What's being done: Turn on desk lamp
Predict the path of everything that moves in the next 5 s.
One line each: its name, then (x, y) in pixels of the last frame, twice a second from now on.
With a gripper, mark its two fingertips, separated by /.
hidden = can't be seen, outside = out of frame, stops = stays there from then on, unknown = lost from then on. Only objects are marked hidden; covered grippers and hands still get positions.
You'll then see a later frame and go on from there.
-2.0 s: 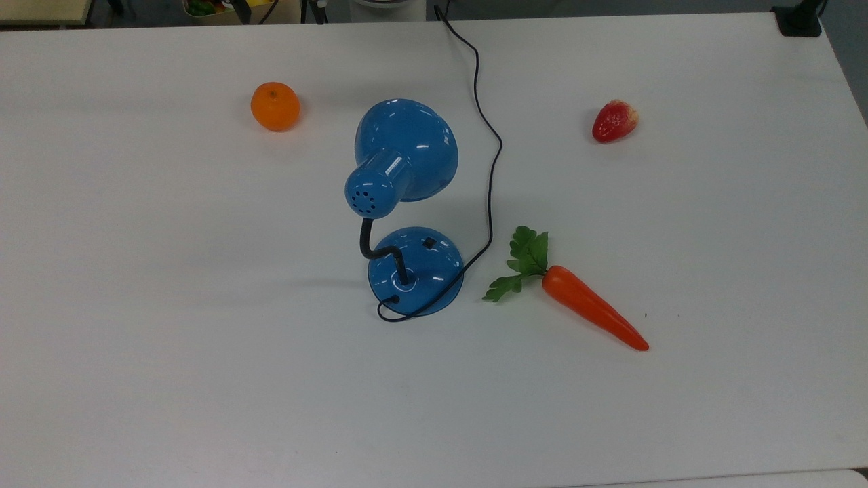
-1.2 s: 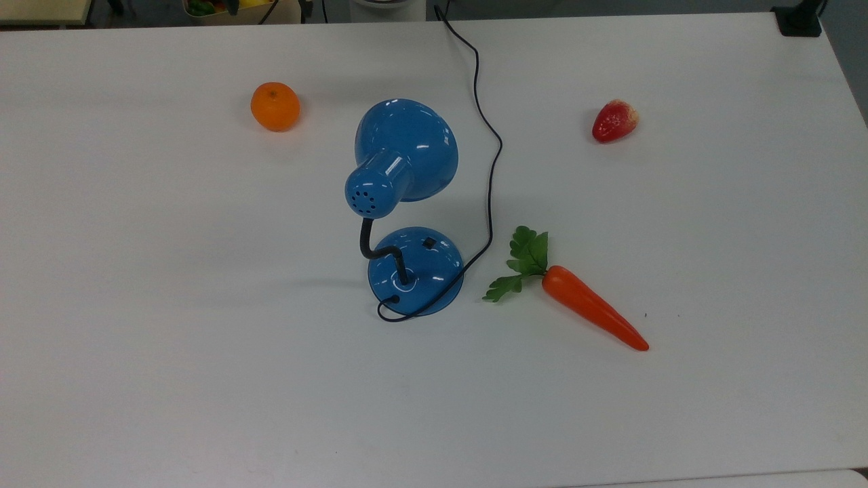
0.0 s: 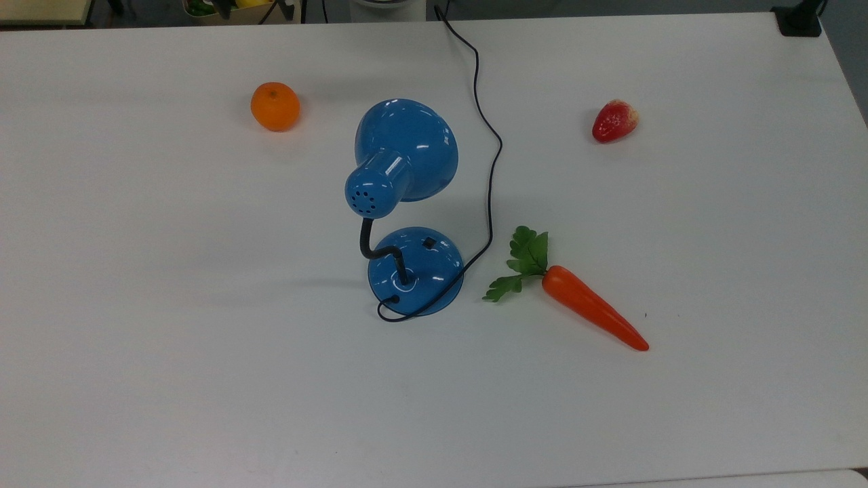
gripper: (229, 16)/(289, 16) (241, 23)/(267, 23) (254, 26)/(255, 26) (267, 45)/(267, 45) (292, 77)/(293, 77) (325, 130)/(326, 130) (360, 180)/(361, 180) (383, 202)/(383, 203) (405, 217)/(405, 217) (417, 240)/(417, 240) (420, 245)/(420, 245)

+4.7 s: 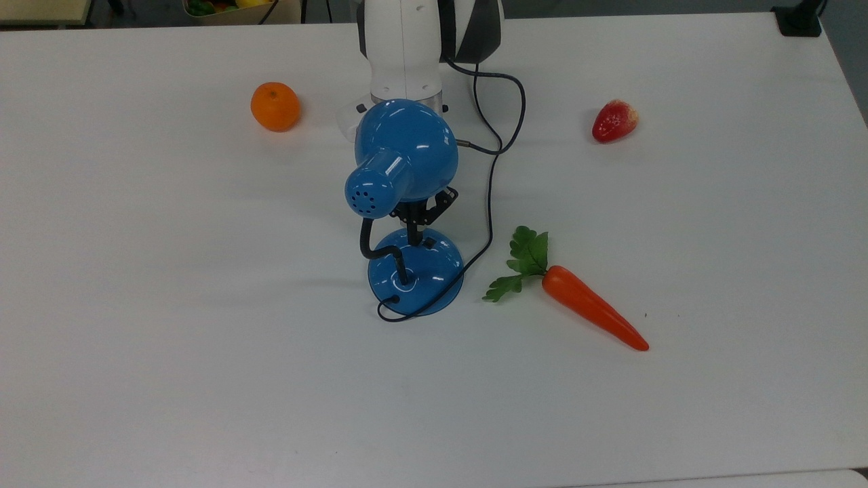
gripper: (419, 244)/(419, 245) (428, 244)/(429, 244) (431, 244)/(432, 244) (431, 244)/(431, 244) (430, 248)/(431, 248) (431, 248)/(431, 248) (427, 246)/(428, 246) (425, 229)/(425, 230) (399, 177)/(401, 177) (382, 126)/(387, 127) (345, 92)/(353, 93)

